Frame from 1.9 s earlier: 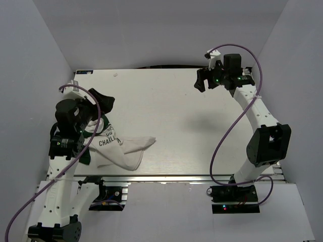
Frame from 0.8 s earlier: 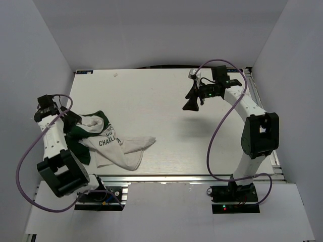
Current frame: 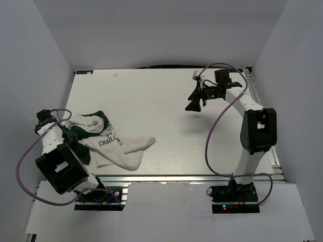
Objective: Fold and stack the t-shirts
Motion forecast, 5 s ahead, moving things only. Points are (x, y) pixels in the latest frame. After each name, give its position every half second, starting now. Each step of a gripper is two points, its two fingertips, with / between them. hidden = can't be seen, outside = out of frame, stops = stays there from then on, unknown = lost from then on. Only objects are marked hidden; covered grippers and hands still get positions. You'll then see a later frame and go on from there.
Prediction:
white t-shirt with green sleeves: (107, 141) (107, 141) (109, 119) (137, 104) (166, 96) (158, 122) (155, 140) (151, 144) (150, 144) (150, 134) (152, 95)
robot's left gripper: (69, 150)/(75, 142) (72, 145)/(72, 145) (86, 82)/(86, 82) (142, 40)/(142, 40) (148, 44)/(148, 44) (152, 67)/(152, 67) (138, 101)/(138, 101) (125, 138)/(125, 138) (124, 135)/(124, 135) (119, 113)/(119, 113) (103, 72)/(103, 72)
robot's right gripper: (185, 109)/(188, 100) (185, 110)/(188, 101) (184, 105)/(187, 96) (182, 89)/(186, 77) (192, 73)/(199, 58) (181, 101)/(181, 87) (173, 100)/(175, 87) (178, 122)/(177, 110) (168, 130)/(170, 122) (176, 106)/(176, 106) (197, 69)/(197, 69)

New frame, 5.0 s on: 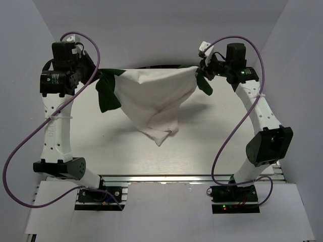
white t-shirt with green sleeves: (151, 96) (156, 83) (179, 67) (170, 91) (158, 105) (163, 93) (169, 80) (197, 68) (203, 87) (170, 123) (165, 128)
robot's left gripper: (103, 74)/(103, 74) (101, 53)/(101, 53) (118, 48)/(118, 48) (126, 89)/(126, 89) (112, 123)/(112, 123) (110, 118)/(110, 118) (122, 98)/(122, 98) (170, 80)/(170, 80) (153, 99)/(153, 99) (132, 140)/(132, 140) (122, 123)/(130, 113)
robot's right gripper: (196, 70)/(196, 70) (210, 49)/(210, 49) (241, 17)/(241, 17) (220, 22)/(220, 22) (158, 66)/(158, 66) (167, 63)/(167, 63) (191, 18)/(191, 18) (236, 5)/(236, 5) (199, 22)/(199, 22) (152, 92)/(152, 92) (159, 98)/(159, 98)

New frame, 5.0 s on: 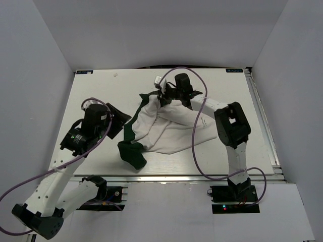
robot's left gripper: (122, 127)/(130, 117) (139, 105)/(146, 100) (145, 96)/(152, 95) (149, 98)/(155, 98) (153, 100)/(159, 101) (158, 98)/(162, 99) (161, 101)/(162, 102) (159, 97)/(159, 97) (147, 86)/(147, 86) (133, 85)/(133, 85) (129, 84)/(129, 84)
robot's right gripper: (156, 97)/(156, 97) (167, 110)/(167, 110) (168, 113)/(169, 113) (172, 119)/(173, 115) (174, 120)/(176, 116) (174, 119)/(176, 114) (178, 114)/(180, 110) (189, 103)/(192, 100) (192, 95)/(197, 93) (194, 92)/(201, 90) (197, 90)/(205, 88)

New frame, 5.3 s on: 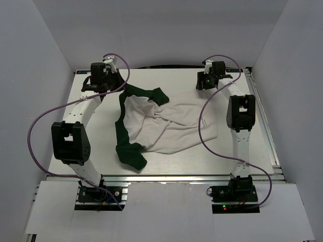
white t-shirt with green sleeves: (160, 124) (160, 123) (160, 123) (159, 112) (156, 95) (155, 78) (160, 63) (166, 58) (167, 88) (159, 117) (158, 117)
robot's left gripper: (128, 85)/(128, 85) (127, 85)/(127, 85) (127, 84)/(127, 84) (122, 82)/(122, 82) (102, 53)/(102, 53) (90, 47)/(90, 47) (85, 31)/(85, 31) (50, 12)/(50, 12) (46, 23)/(46, 23) (97, 73)/(97, 73) (106, 83)/(106, 83)
robot's right gripper: (197, 88)/(204, 87) (196, 89)/(202, 89) (199, 90)/(199, 90) (206, 85)/(206, 85) (220, 51)/(220, 51) (237, 35)/(237, 35) (252, 16)/(252, 16) outside outside (232, 71)/(232, 71) (217, 73)/(217, 73)

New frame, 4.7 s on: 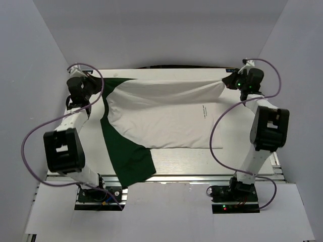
robot's left gripper: (103, 79)/(103, 79) (106, 79)/(106, 79) (106, 77)/(106, 77) (106, 82)/(106, 82) (106, 81)/(106, 81) (107, 89)/(107, 89) (108, 93)/(108, 93) (107, 94)/(107, 94) (108, 97)/(108, 97) (108, 101)/(108, 101) (109, 104)/(109, 104)
robot's right gripper: (224, 79)/(224, 79) (215, 69)/(215, 69) (213, 75)/(213, 75) (213, 73)/(213, 73) (213, 77)/(213, 77) (213, 78)/(213, 78) (214, 82)/(214, 82) (214, 85)/(214, 85) (214, 88)/(214, 88) (214, 90)/(214, 90) (215, 91)/(215, 91)

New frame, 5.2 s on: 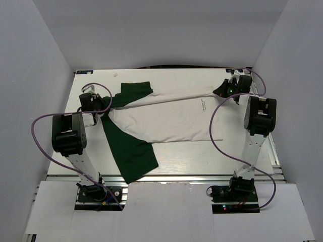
robot's left gripper: (109, 104)/(109, 104) (109, 104)/(109, 104) (109, 104)/(109, 104) (109, 105)/(109, 105) (104, 106)/(111, 102) (96, 98)/(102, 94) (114, 96)/(114, 96) (117, 106)/(117, 106) (112, 79)/(116, 73) (119, 85)/(124, 82) (119, 85)/(125, 83)
robot's right gripper: (215, 92)/(215, 92) (216, 90)/(216, 90) (216, 92)/(216, 92) (216, 98)/(216, 98) (215, 96)/(218, 97) (223, 89)/(229, 90) (223, 85)/(226, 84) (221, 87)/(224, 86) (220, 88)/(223, 87) stops

